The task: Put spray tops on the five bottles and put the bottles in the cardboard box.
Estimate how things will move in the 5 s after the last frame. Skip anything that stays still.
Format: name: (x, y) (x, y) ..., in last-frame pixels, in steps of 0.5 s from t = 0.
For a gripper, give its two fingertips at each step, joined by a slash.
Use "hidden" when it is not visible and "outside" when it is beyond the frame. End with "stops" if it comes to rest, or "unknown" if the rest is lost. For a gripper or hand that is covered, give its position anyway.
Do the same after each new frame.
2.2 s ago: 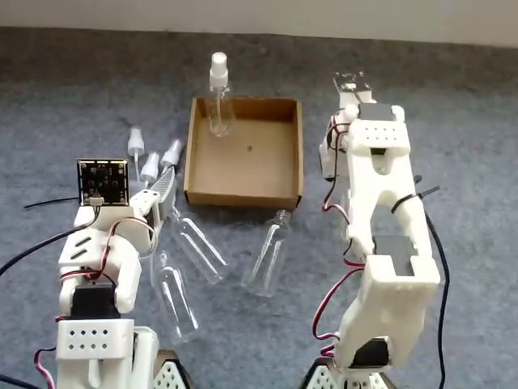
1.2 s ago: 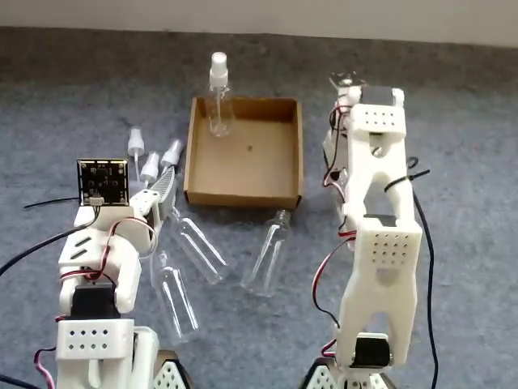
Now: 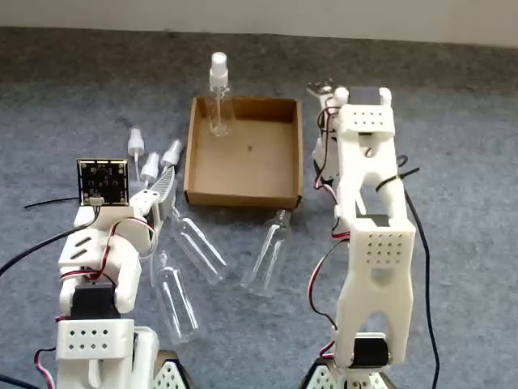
clear plastic bottle: (360, 206) (361, 205) (362, 204) (360, 205) hidden hidden (367, 198) (357, 207) (355, 222) (356, 228) hidden
left gripper: (120, 166)/(173, 166) (120, 166)/(173, 166) (120, 166)/(173, 166) (120, 166)/(173, 166) (120, 166)/(173, 166) (120, 166)/(173, 166) (120, 166)/(173, 166) (120, 166)/(173, 166) (120, 166)/(173, 166) (120, 166)/(173, 166) (109, 170)/(158, 168)
right gripper: (341, 194)/(369, 183) (341, 197)/(370, 184) (342, 199)/(372, 184) (342, 199)/(372, 184) (353, 158)/(380, 149) (350, 175)/(377, 161) (343, 189)/(370, 172) (338, 203)/(365, 188) (335, 216)/(362, 200) (333, 217)/(360, 200) (337, 205)/(365, 188)

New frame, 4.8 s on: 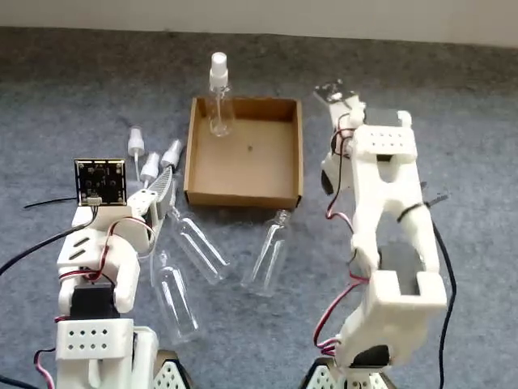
clear plastic bottle: hidden hidden (329, 229) (329, 231) (328, 232) (327, 233) (318, 211) (310, 188) (250, 211) (248, 213) (253, 220)
white spray top with tube: (138, 162) (138, 162) (138, 162) (130, 162) (123, 162) (116, 162) (108, 192) (101, 221) (160, 155) (216, 112) (236, 112)
left gripper: (118, 166)/(171, 165) (96, 177)/(140, 172) (105, 148)/(142, 151) (106, 146)/(135, 147) (106, 144)/(128, 144) (107, 142)/(121, 140) (101, 152)/(121, 150) (96, 161)/(121, 160) (158, 98)/(185, 102) (210, 53)/(239, 58) (231, 53)/(262, 58)
right gripper: (337, 199)/(363, 180) (338, 215)/(367, 199) (308, 231)/(340, 215) (307, 232)/(339, 216) (305, 233)/(337, 216) (304, 234)/(336, 217) (295, 208)/(328, 191) (286, 182)/(321, 164) (221, 202)/(251, 177) (218, 205)/(248, 178) (224, 211)/(253, 187)

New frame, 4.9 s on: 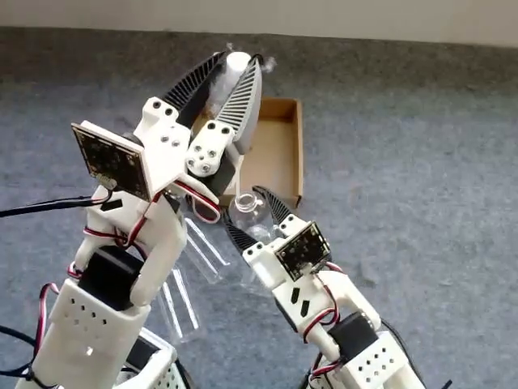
clear plastic bottle: (253, 220) (253, 220) (253, 220) (253, 220) (253, 220) (253, 220) (258, 218) (264, 216) (266, 217) stops
white spray top with tube: (232, 110) (252, 118) (248, 102) (262, 115) (265, 117) (265, 117) (263, 131) (260, 152) (260, 173) (260, 191) (261, 192)
left gripper: (226, 51)/(257, 56) (254, 60)/(281, 68) (250, 40)/(279, 48) (268, 57)/(296, 66) (273, 59)/(301, 70) (273, 58)/(301, 71) (266, 76)/(294, 88) (256, 104)/(283, 115) (253, 134)/(280, 146) (247, 154)/(277, 168) (234, 142)/(270, 158)
right gripper: (224, 211)/(253, 187) (224, 211)/(253, 187) (224, 211)/(254, 187) (224, 211)/(255, 188) (224, 211)/(254, 188) (224, 211)/(255, 187) (229, 212)/(260, 186) (236, 213)/(268, 184) (238, 214)/(270, 183) stops

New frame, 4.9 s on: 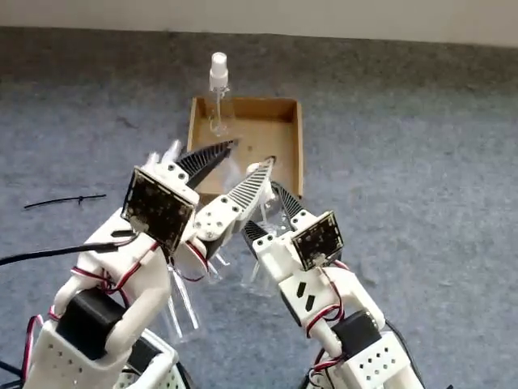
clear plastic bottle: (268, 218) (268, 218) (264, 175) (244, 134) (218, 123) (215, 137) (213, 134) stops
white spray top with tube: (261, 192) (261, 192) (258, 145) (240, 104) (214, 97) (210, 112) (209, 109) stops
left gripper: (236, 141)/(274, 157) (224, 145)/(256, 160) (149, 158)/(175, 161) (103, 169)/(126, 164) (102, 173)/(125, 168) stops
right gripper: (240, 215)/(272, 182) (240, 215)/(272, 182) (234, 164)/(271, 138) (217, 120)/(255, 101) (196, 111)/(229, 96) (192, 122)/(223, 105) (190, 118)/(221, 102) (188, 117)/(220, 100) stops

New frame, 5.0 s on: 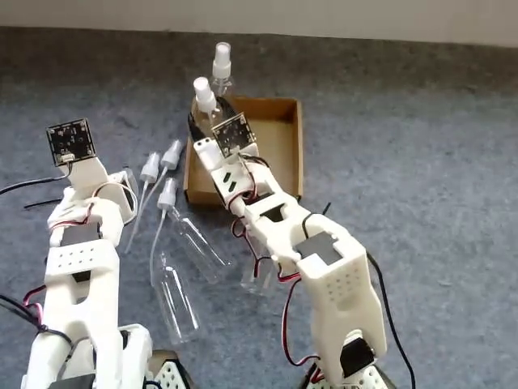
clear plastic bottle: (211, 130) (209, 132) (207, 134) (205, 136) (206, 136) (207, 135) (205, 138) (204, 139) (207, 139) stops
white spray top with tube: (207, 105) (205, 106) (202, 109) (198, 111) (200, 110) (202, 109) (197, 113) (197, 114) (202, 112) (207, 112) (209, 113)
left gripper: (105, 173)/(129, 168) (105, 173)/(129, 168) (105, 173)/(129, 168) (105, 173)/(129, 168) (105, 173)/(129, 168) (105, 173)/(129, 168) (105, 173)/(129, 168) (105, 173)/(129, 168) (106, 173)/(129, 168) (106, 173)/(129, 168) (92, 170)/(115, 163)
right gripper: (189, 114)/(219, 97) (187, 115)/(217, 98) (184, 119)/(213, 100) (182, 121)/(209, 101) (183, 120)/(212, 100) (184, 119)/(215, 99) (181, 126)/(213, 104) (179, 122)/(213, 103) (178, 119)/(213, 98) (179, 102)/(214, 80) (179, 111)/(217, 86)

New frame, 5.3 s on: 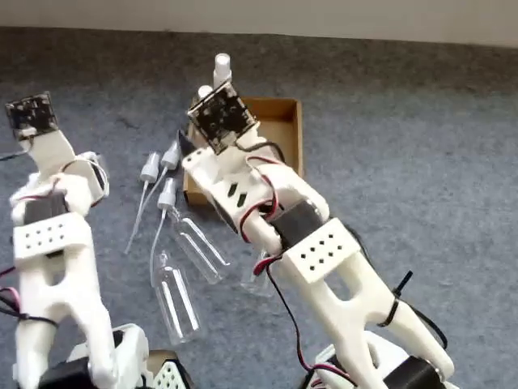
clear plastic bottle: (268, 255) (268, 255) (268, 255) (277, 260) hidden (394, 243) (398, 227) (395, 224) (395, 224) (379, 199) (364, 174)
left gripper: (78, 167)/(100, 159) (20, 156)/(44, 148) (26, 160)/(49, 154) (26, 160)/(49, 154) (26, 160)/(49, 154) (81, 169)/(105, 168) (101, 192)/(125, 191) (109, 192)/(133, 192) (111, 193)/(134, 193) (109, 170)/(133, 170) (107, 148)/(131, 147)
right gripper: (179, 130)/(217, 104) (248, 212)/(286, 188) (259, 241)/(296, 237) (258, 246)/(289, 242) (356, 237)/(386, 232) (376, 229)/(405, 223) (386, 204)/(414, 200) (383, 199)/(411, 199) (384, 197)/(412, 200) (364, 177)/(394, 175) (345, 157)/(376, 149)

